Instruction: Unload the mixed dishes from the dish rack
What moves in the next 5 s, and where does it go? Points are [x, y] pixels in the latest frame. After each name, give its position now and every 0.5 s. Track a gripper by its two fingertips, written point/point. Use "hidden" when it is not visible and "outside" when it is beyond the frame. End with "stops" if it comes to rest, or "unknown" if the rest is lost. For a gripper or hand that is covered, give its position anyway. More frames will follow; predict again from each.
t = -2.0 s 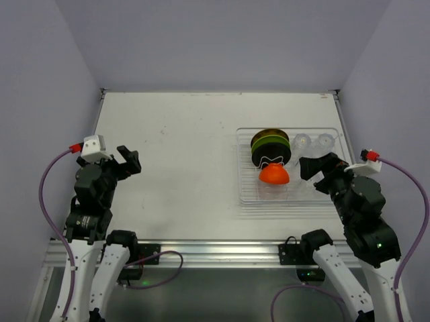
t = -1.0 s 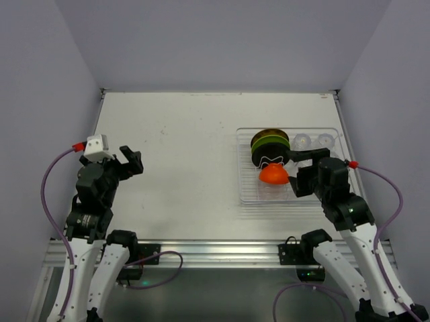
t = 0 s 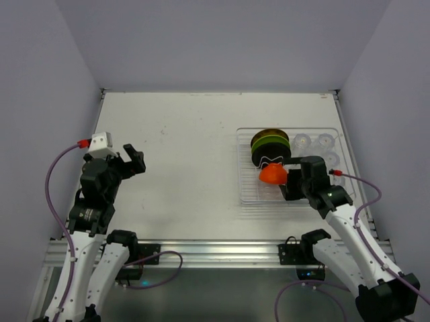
robot's right gripper: [281, 160]/[281, 184] [279, 159]/[278, 182] [278, 158]/[276, 179] [276, 156]/[274, 177] [276, 157]/[272, 175] [274, 160]/[272, 173] [273, 163]/[272, 172] [274, 165]/[273, 173] stops

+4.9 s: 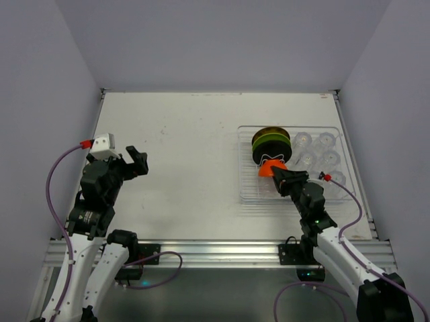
orange bowl: [273, 168] [274, 165] [272, 162] [263, 161] [261, 161] [253, 162] [241, 164] [225, 159] [199, 140] [156, 129] [151, 127]
robot's left gripper: [120, 157]/[145, 153] [119, 157]/[144, 153] [118, 157]/[144, 153] [116, 158]/[141, 152] [128, 135]/[153, 132] [196, 129]/[219, 134] [215, 149]/[237, 158] [224, 158]/[230, 161] [213, 148]/[213, 148] [144, 132]/[145, 132] [140, 132]/[140, 132]
robot's right gripper: [272, 167]/[272, 170] [272, 165]/[271, 167] [269, 162]/[269, 163] [266, 156]/[267, 156] [261, 158]/[262, 158] [239, 172]/[239, 172] [231, 179]/[231, 178] [227, 176]/[227, 175] [223, 183]/[242, 166] [234, 177]/[255, 167] [238, 180]/[259, 173]

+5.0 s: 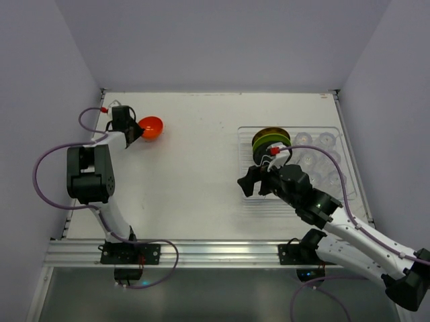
robot's left gripper: [140, 132]/[140, 132] [138, 140]/[148, 132] [134, 139]/[151, 125] [106, 130]/[129, 117] [116, 165]/[141, 158] [115, 162]/[141, 155] stops
robot's right gripper: [238, 180]/[259, 173] [240, 177]/[261, 171] [234, 167]/[256, 165] [243, 146]/[265, 152] [273, 139]/[279, 151] [273, 135]/[276, 146] [272, 140]/[274, 149] [272, 140]/[274, 148] [274, 141]/[275, 143] [275, 143]/[275, 144] [277, 140]/[277, 140]

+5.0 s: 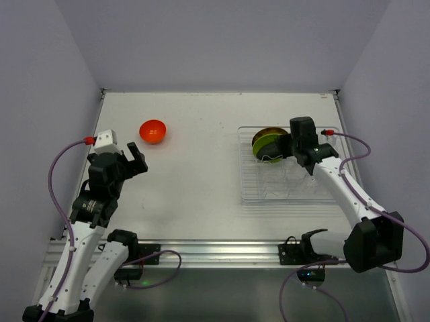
black plate: [273, 148] [274, 132] [235, 136] [207, 160] [200, 155] [196, 158] [191, 143] [199, 144] [200, 147] stops
robot's left gripper: [117, 162]/[142, 155] [117, 161]/[142, 155] [120, 133]/[147, 129] [161, 136]/[182, 137] [169, 150]/[185, 151] [179, 150]/[179, 150] [172, 142]/[172, 142] [183, 145]/[183, 145] [180, 152]/[188, 145] [163, 142]/[179, 129] [127, 148]/[153, 143]
robot's right gripper: [277, 140]/[277, 140] [278, 126]/[279, 127] [235, 146]/[236, 146] [208, 179]/[208, 178] [201, 173]/[201, 173] [194, 179]/[197, 169] [209, 171]/[231, 150] [251, 139]/[273, 136] [251, 141]/[271, 143] [268, 135]/[280, 152] [279, 127]/[282, 143]

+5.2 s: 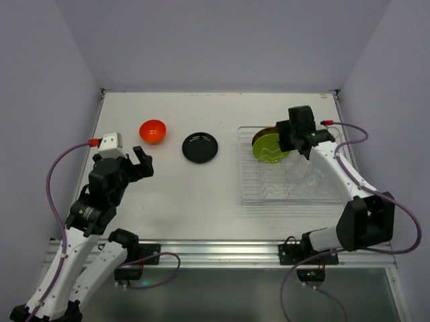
green plate: [271, 148] [271, 148] [272, 148] [273, 147] [275, 140] [271, 131] [251, 140] [225, 162] [216, 168] [212, 161] [204, 150]
robot's left gripper: [124, 160]/[150, 156] [124, 161]/[150, 158] [125, 161]/[151, 158] [123, 161]/[149, 158] [123, 161]/[148, 157] [122, 160]/[148, 156] [168, 121]/[190, 120] [198, 148]/[216, 148] [199, 163]/[207, 162] [203, 158]/[203, 158] [186, 145]/[186, 145]
robot's right gripper: [278, 127]/[280, 141] [274, 133]/[275, 142] [272, 134]/[272, 136] [272, 136]/[272, 137] [276, 133]/[276, 134] [278, 122]/[278, 122] [246, 155]/[247, 155] [229, 188]/[229, 187] [221, 189]/[221, 188] [214, 181]/[214, 180] [212, 178]/[233, 159]

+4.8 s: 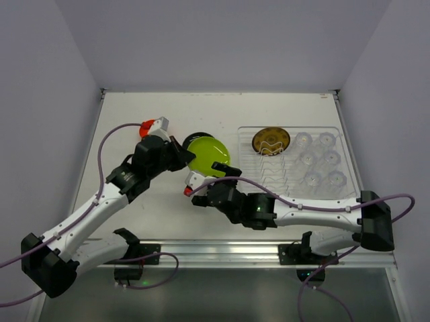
green plate: [208, 157] [198, 142] [199, 139] [200, 144] stops
robot's left gripper: [194, 155]/[194, 155] [185, 140]/[185, 140] [187, 138]/[187, 137] [182, 143]/[191, 137] [182, 144]/[199, 134] [172, 144]/[194, 135] [139, 159]/[166, 157] [116, 159]/[141, 151] [125, 158]/[150, 153] [130, 158]/[154, 154] [133, 158]/[157, 155]
robot's right gripper: [209, 186]/[222, 163] [248, 152]/[275, 148] [255, 161]/[280, 157] [255, 162]/[280, 158] [255, 163]/[280, 161] [252, 159]/[274, 161] [257, 129]/[271, 146] [268, 125]/[275, 147] [270, 124]/[275, 142] [272, 127]/[274, 139] [273, 128]/[274, 133]

